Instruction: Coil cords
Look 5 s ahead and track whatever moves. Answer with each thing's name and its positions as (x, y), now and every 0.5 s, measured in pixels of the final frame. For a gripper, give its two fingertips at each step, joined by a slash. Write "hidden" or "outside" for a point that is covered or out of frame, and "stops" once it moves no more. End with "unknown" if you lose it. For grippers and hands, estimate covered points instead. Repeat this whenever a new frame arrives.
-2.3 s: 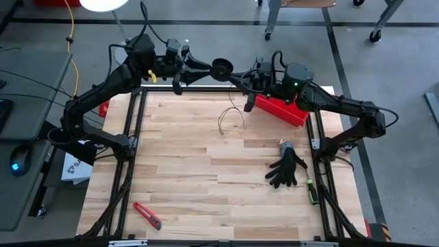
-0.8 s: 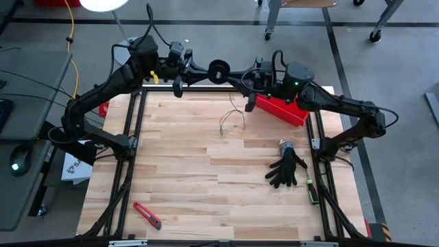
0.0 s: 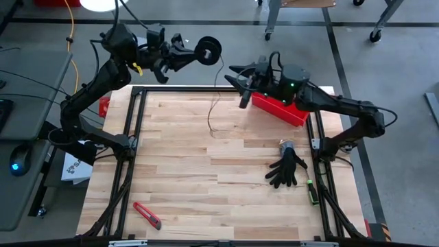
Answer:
black spool of thin wire: (208, 50) (209, 48) (209, 48) (209, 48) (209, 48) (210, 49) (210, 48) (211, 47) (210, 42) (212, 49) (216, 65)
robot's left gripper: (200, 55)/(200, 55) (200, 53)/(200, 53) (200, 53)/(200, 53) (200, 53)/(200, 53) (200, 52)/(200, 52) (203, 56)/(203, 56) (202, 52)/(202, 52) (202, 51)/(202, 51) (202, 51)/(202, 51) (214, 48)/(214, 48) (219, 65)/(219, 65)
robot's right gripper: (225, 77)/(229, 69) (217, 75)/(221, 67) (218, 74)/(220, 70) (218, 75)/(220, 71) (218, 75)/(220, 71) (218, 74)/(220, 70) (218, 73)/(220, 71) (220, 72)/(221, 70) (220, 71)/(221, 70) (208, 79)/(208, 79) (200, 78)/(200, 78)

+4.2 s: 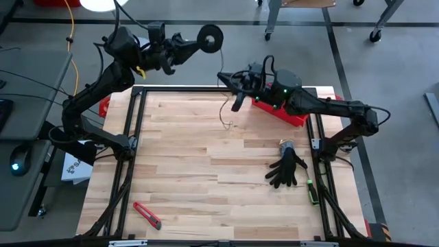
black spool of thin wire: (210, 38) (214, 55) (217, 72) (214, 83) (200, 85) (191, 76) (190, 58) (198, 47) (209, 48) (216, 50) (216, 49)
robot's left gripper: (203, 44)/(203, 44) (218, 55)/(218, 55) (216, 74)/(216, 74) (204, 87)/(204, 87) (187, 94)/(187, 94) (184, 80)/(184, 80) (185, 64)/(185, 64) (192, 55)/(192, 55) (199, 53)/(199, 53) (211, 58)/(211, 58) (209, 57)/(209, 57)
robot's right gripper: (218, 74)/(218, 74) (201, 79)/(201, 79) (201, 77)/(201, 77) (202, 74)/(202, 74) (202, 74)/(202, 74) (203, 73)/(203, 73) (212, 69)/(212, 69) (216, 72)/(216, 72) (215, 82)/(218, 72) (215, 79)/(218, 72) (220, 82)/(222, 78)

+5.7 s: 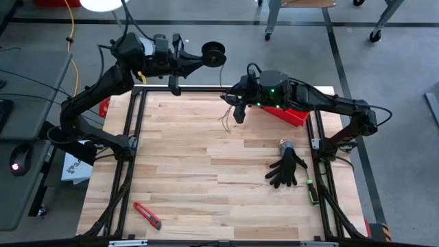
black spool of thin wire: (213, 54) (217, 54) (218, 59) (213, 58) (213, 59) (213, 58) (212, 56) (209, 50) (206, 38) (216, 55) (210, 57)
robot's left gripper: (206, 61)/(206, 61) (211, 61)/(211, 61) (211, 66)/(211, 66) (206, 65)/(206, 65) (206, 65)/(206, 65) (206, 64)/(206, 64) (204, 62)/(204, 62) (204, 60)/(204, 61) (198, 41)/(198, 41) (208, 55)/(208, 55) (204, 53)/(204, 53)
robot's right gripper: (221, 97)/(223, 92) (220, 96)/(222, 91) (218, 96)/(220, 92) (218, 94)/(220, 89) (217, 90)/(218, 85) (217, 90)/(219, 85) (216, 86)/(216, 84) (215, 88)/(215, 88) (203, 82)/(203, 82) (201, 79)/(201, 79) (198, 87)/(198, 87)

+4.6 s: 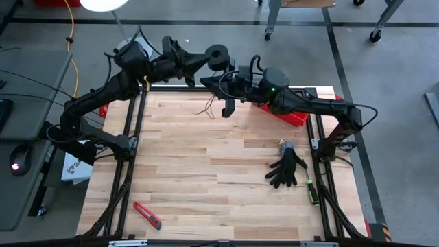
black spool of thin wire: (217, 58) (209, 57) (201, 56) (198, 40) (210, 41) (225, 47) (229, 59) (228, 73) (222, 85) (210, 83) (198, 80)
robot's left gripper: (209, 57)/(209, 57) (203, 55)/(203, 55) (194, 58)/(194, 58) (189, 42)/(189, 42) (203, 38)/(203, 38) (216, 47)/(216, 47) (221, 62)/(221, 62) (219, 75)/(219, 75) (214, 95)/(214, 95) (204, 103)/(204, 103) (189, 86)/(189, 86)
robot's right gripper: (200, 79)/(200, 79) (200, 85)/(200, 85) (212, 77)/(212, 77) (212, 82)/(212, 82) (205, 83)/(205, 83) (200, 82)/(200, 82) (202, 83)/(202, 83) (205, 79)/(205, 79) (208, 73)/(208, 73) (210, 69)/(210, 69) (208, 74)/(208, 74)

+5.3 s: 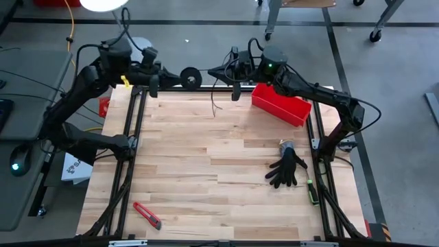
black spool of thin wire: (191, 78) (187, 70) (182, 55) (171, 51) (176, 66) (186, 68) (196, 70) (200, 61) (200, 53) (201, 59) (202, 71)
robot's left gripper: (184, 81)/(184, 81) (180, 72)/(180, 72) (179, 61)/(179, 61) (163, 53)/(164, 53) (171, 75)/(171, 76) (183, 85)/(183, 85) (192, 85)/(192, 85) (194, 66)/(194, 66) (196, 59)/(196, 59) (196, 57)/(196, 57) (194, 77)/(194, 77)
robot's right gripper: (208, 72)/(208, 72) (208, 76)/(208, 75) (209, 88)/(213, 80) (226, 102)/(229, 94) (223, 107)/(225, 100) (226, 94)/(227, 84) (221, 92)/(223, 83) (219, 89)/(224, 82) (210, 90)/(216, 82) (206, 86)/(211, 78) (214, 75)/(218, 69)

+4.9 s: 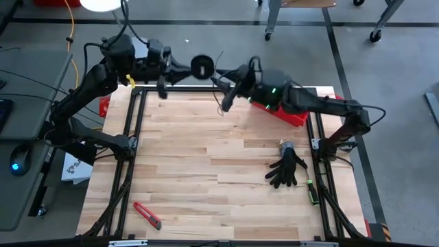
black spool of thin wire: (202, 67) (199, 85) (196, 104) (193, 113) (194, 117) (196, 121) (198, 124) (198, 126) (199, 130) stops
robot's left gripper: (195, 70)/(195, 70) (189, 95)/(189, 95) (187, 104)/(187, 104) (184, 113)/(184, 113) (185, 117)/(185, 117) (188, 121)/(188, 121) (189, 124)/(189, 124) (188, 127)/(188, 127) (191, 130)/(191, 130) stops
robot's right gripper: (212, 77)/(217, 71) (224, 76)/(224, 72) (232, 96)/(229, 92) (230, 104)/(229, 98) (224, 113)/(223, 107) (225, 120)/(224, 113) (223, 122)/(223, 114) (223, 124)/(221, 117) (222, 130)/(221, 123) stops

